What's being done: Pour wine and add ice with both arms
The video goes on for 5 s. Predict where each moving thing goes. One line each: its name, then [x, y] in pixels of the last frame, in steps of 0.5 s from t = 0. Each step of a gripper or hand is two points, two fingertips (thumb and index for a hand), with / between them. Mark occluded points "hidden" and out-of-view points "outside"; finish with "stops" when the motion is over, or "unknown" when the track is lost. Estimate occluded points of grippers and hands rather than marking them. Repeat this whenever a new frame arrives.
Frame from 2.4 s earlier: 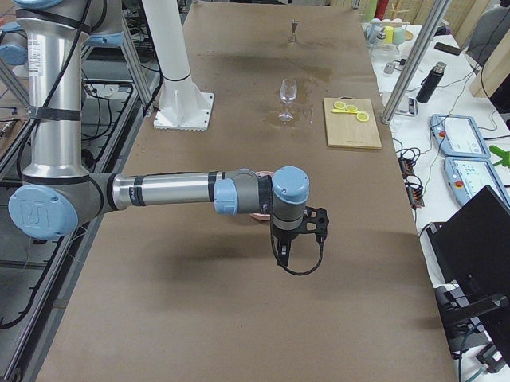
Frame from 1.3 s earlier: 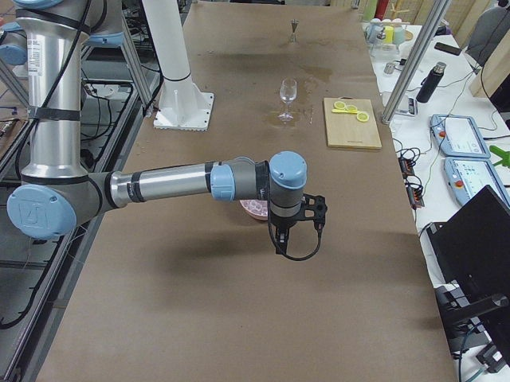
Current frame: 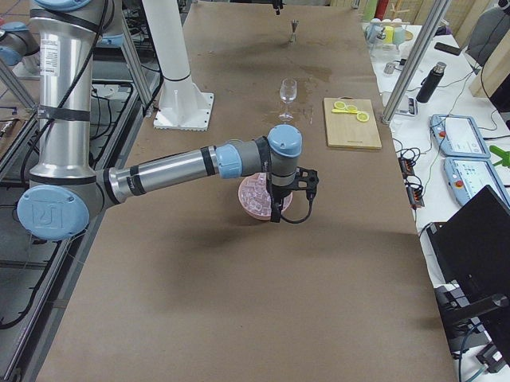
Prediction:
robot's left gripper: [280, 11]/[276, 17] [280, 16]/[276, 21] [284, 20]/[279, 26] [284, 24]/[279, 29] [287, 25]/[282, 30] [290, 28]/[285, 34] [289, 30]/[284, 35] [289, 31]/[284, 37] [289, 31]/[284, 37] [292, 29]/[287, 34] [293, 29]/[289, 35]
robot's right gripper: [278, 194]/[275, 217] [276, 188]/[273, 209] [274, 185]/[271, 204] [271, 183]/[267, 200] [272, 189]/[269, 205] [277, 192]/[275, 205] [277, 195]/[275, 206] [277, 193]/[275, 206] [274, 190]/[272, 203] [270, 191]/[267, 200] [266, 196]/[265, 201]

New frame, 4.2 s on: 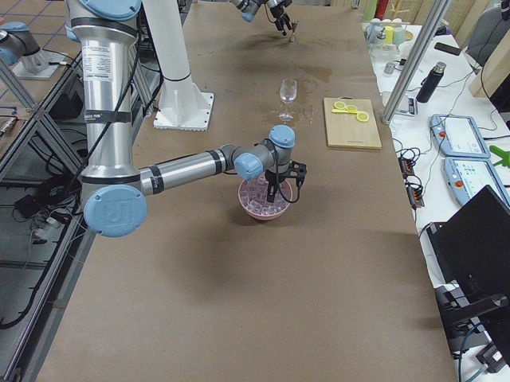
steel jigger: [294, 30] [294, 30] [294, 30] [294, 30] [294, 30] [294, 30] [294, 30] [295, 30] [298, 30] [301, 30] [305, 30]
clear ice cube: [267, 205] [267, 205] [267, 205] [267, 205] [267, 205] [267, 205] [267, 204] [269, 201] [271, 197] [272, 193] [275, 189]
robot's left gripper: [290, 30]/[285, 36] [293, 28]/[288, 34] [294, 30]/[289, 36] [294, 31]/[290, 36] [295, 30]/[291, 35] [295, 31]/[293, 35] [295, 32]/[293, 35] [297, 32]/[295, 35] [297, 33]/[296, 35] [300, 34]/[299, 35] [306, 34]/[305, 36]
robot's right gripper: [272, 190]/[270, 202] [267, 194]/[266, 200] [266, 196]/[265, 202] [266, 197]/[265, 203] [267, 198]/[265, 203] [269, 196]/[266, 206] [269, 198]/[268, 205] [270, 199]/[269, 204] [273, 199]/[272, 203] [275, 191]/[274, 196] [277, 186]/[276, 191]

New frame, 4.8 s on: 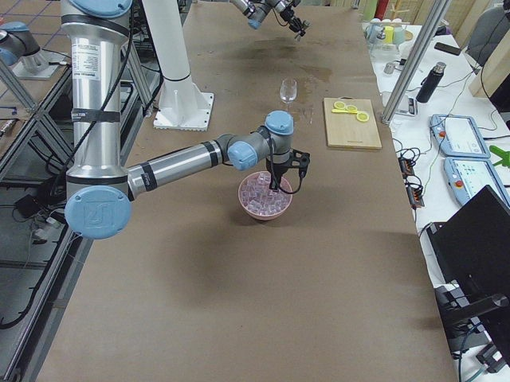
steel jigger: [302, 30] [308, 30] [315, 30] [321, 29] [320, 37] [319, 45] [317, 53] [312, 55] [310, 57] [307, 59] [303, 62]
clear ice cube: [273, 191] [277, 188] [281, 184] [284, 181] [281, 183] [278, 186] stops
robot's left gripper: [303, 35]/[302, 36] [308, 33]/[307, 34] [315, 32]/[314, 33] [324, 34]/[323, 34] [326, 35]/[325, 36] [323, 51]/[321, 53] [321, 56]/[318, 58] [317, 57]/[314, 60] [312, 62]/[309, 66] [312, 64]/[309, 67] [308, 65]/[306, 69]
robot's right gripper: [277, 188]/[276, 192] [278, 183]/[278, 188] [281, 179]/[280, 184] [285, 176]/[284, 181] [287, 174]/[286, 179] [281, 178]/[280, 183] stops

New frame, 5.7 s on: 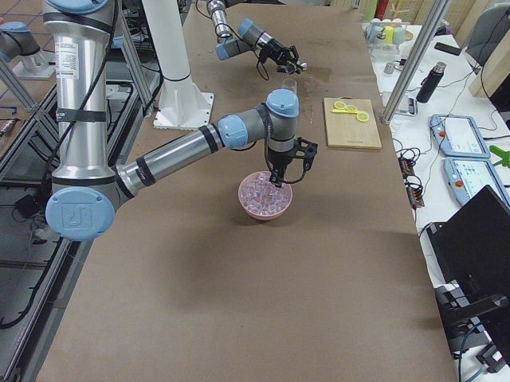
clear ice cube: [276, 186] [277, 183] [278, 180] [279, 176] [282, 171] [286, 159] [288, 142] [290, 124] [291, 106] [289, 95] [288, 85]
robot's left gripper: [302, 69]/[300, 73] [303, 68]/[301, 72] [304, 66]/[302, 70] [305, 65]/[303, 68] [305, 65]/[303, 68] [299, 68]/[297, 72] [297, 65]/[295, 69] [306, 57]/[303, 61] [316, 45]/[315, 48] [320, 41]/[319, 44] [317, 29]/[316, 31]
robot's right gripper: [280, 182]/[278, 187] [282, 180]/[280, 185] [282, 175]/[280, 180] [282, 172]/[281, 177] [285, 165]/[283, 170] [289, 152]/[288, 156] [290, 134]/[289, 139] [289, 115]/[288, 120] [292, 97]/[292, 100] [294, 80]/[294, 84] [289, 78]/[289, 81]

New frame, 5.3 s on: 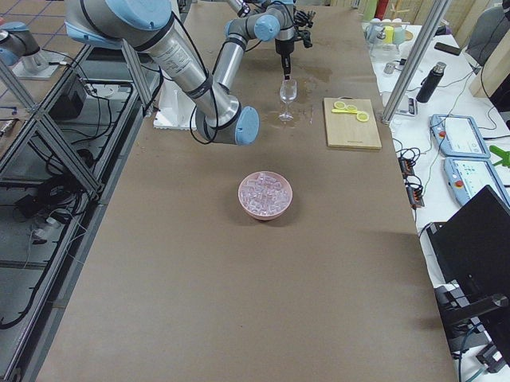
steel jigger: [308, 22] hidden hidden hidden hidden [300, 29] [299, 31] [299, 33] stops
clear ice cube: [287, 78] [287, 85] [288, 92] [288, 95] hidden hidden hidden [288, 95] stops
hand on the left: outside outside outside outside outside outside outside outside outside [47, 287]/[42, 302] [72, 259]/[69, 270]
robot's left gripper: [312, 25]/[311, 27] [310, 24]/[309, 26] [308, 24]/[307, 26] [306, 24]/[305, 26] [304, 28]/[303, 29] [301, 33]/[301, 35] [301, 35]/[300, 37] [301, 36]/[300, 38] [301, 35]/[301, 38] [300, 31]/[297, 39] [295, 27]/[292, 35]
robot's right gripper: [286, 78]/[287, 81] [286, 78]/[287, 82] [293, 70]/[295, 78] [298, 91]/[300, 102] [293, 125]/[297, 140] [300, 155]/[306, 175] [310, 198]/[318, 223] [302, 225]/[310, 252] [295, 236]/[300, 264] stops

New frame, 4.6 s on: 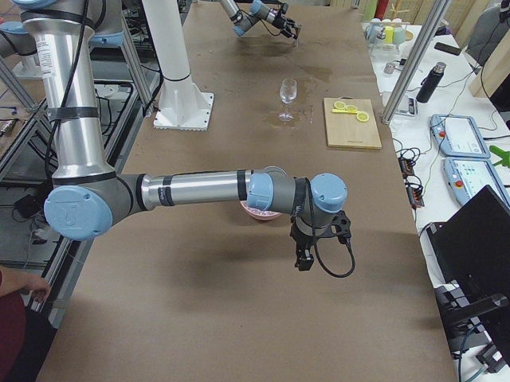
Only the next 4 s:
hand on the right: outside outside outside outside [100, 113]/[104, 110] [111, 117]/[118, 112] [116, 118]/[122, 114] stops
hand on the left: [47, 287]/[42, 302] [80, 249]/[78, 260] [91, 214]/[91, 224] [99, 180]/[101, 189] [104, 148]/[108, 157] [85, 147]/[90, 156] [83, 151]/[87, 159] stops
robot's left gripper: [299, 31]/[296, 38] [293, 26]/[290, 34] [285, 21]/[282, 28] [293, 12]/[292, 18] [304, 2]/[303, 8] outside/[304, 1] outside outside outside

